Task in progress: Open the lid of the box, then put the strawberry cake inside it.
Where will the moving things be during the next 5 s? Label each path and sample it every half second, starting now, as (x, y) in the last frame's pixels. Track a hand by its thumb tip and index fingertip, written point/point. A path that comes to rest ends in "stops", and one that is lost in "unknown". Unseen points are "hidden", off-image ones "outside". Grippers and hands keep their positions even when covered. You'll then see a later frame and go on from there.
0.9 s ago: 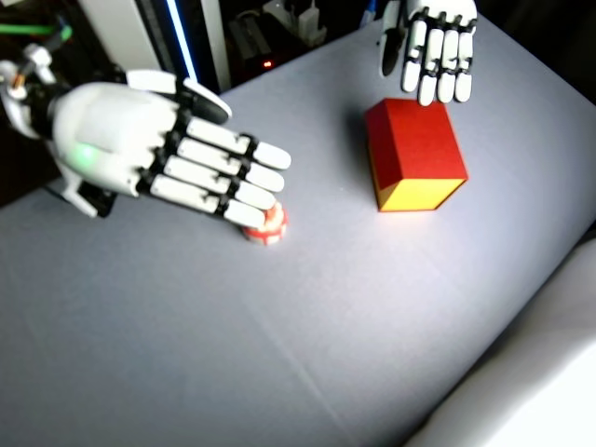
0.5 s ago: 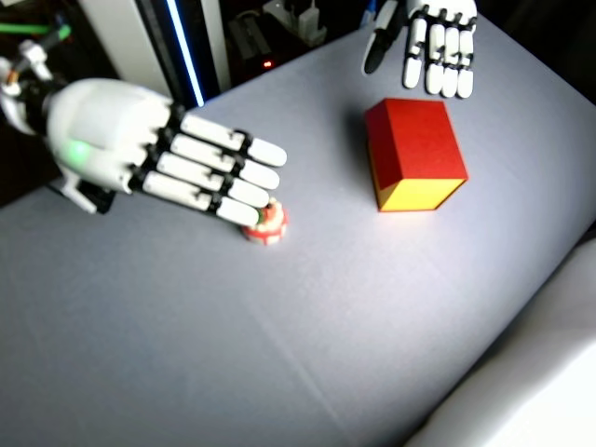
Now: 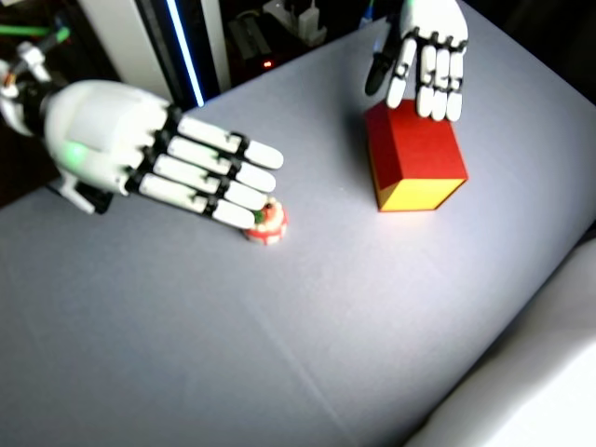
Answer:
red and yellow lidded box: (413, 156) (413, 156) (417, 156) (420, 157) (422, 159) (424, 161) (418, 163) stops
left robot hand: (190, 136)/(280, 160) (188, 140)/(277, 168) (184, 143)/(272, 171) (182, 146)/(269, 173) (183, 147)/(268, 175) (184, 149)/(267, 177) (212, 169)/(272, 195) (239, 194)/(296, 219) (257, 200)/(291, 227) (305, 173)/(327, 188) (367, 141)/(385, 147)
right robot hand: (370, 93)/(392, 106) (365, 115)/(396, 140) (373, 106)/(414, 133) (398, 97)/(451, 113) (448, 88)/(516, 73) (498, 79)/(580, 33) (456, 80)/(526, 66) (419, 70)/(468, 72) (415, 63)/(462, 64) stops

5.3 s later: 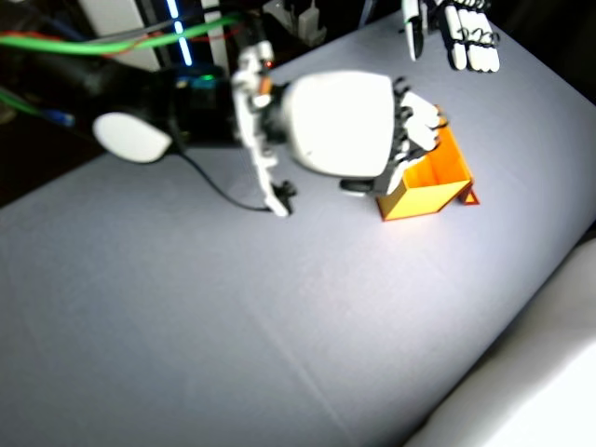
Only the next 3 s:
left robot hand: (410, 124)/(428, 129) (427, 124)/(446, 125) (444, 124)/(463, 120) (443, 106)/(472, 99) (443, 89)/(481, 78) (402, 77)/(444, 71) (294, 90)/(352, 104)
right robot hand: (415, 59)/(459, 68) (413, 63)/(457, 74) (411, 68)/(455, 79) (411, 62)/(459, 73) (411, 56)/(462, 68) (411, 53)/(467, 62) (416, 44)/(480, 46)

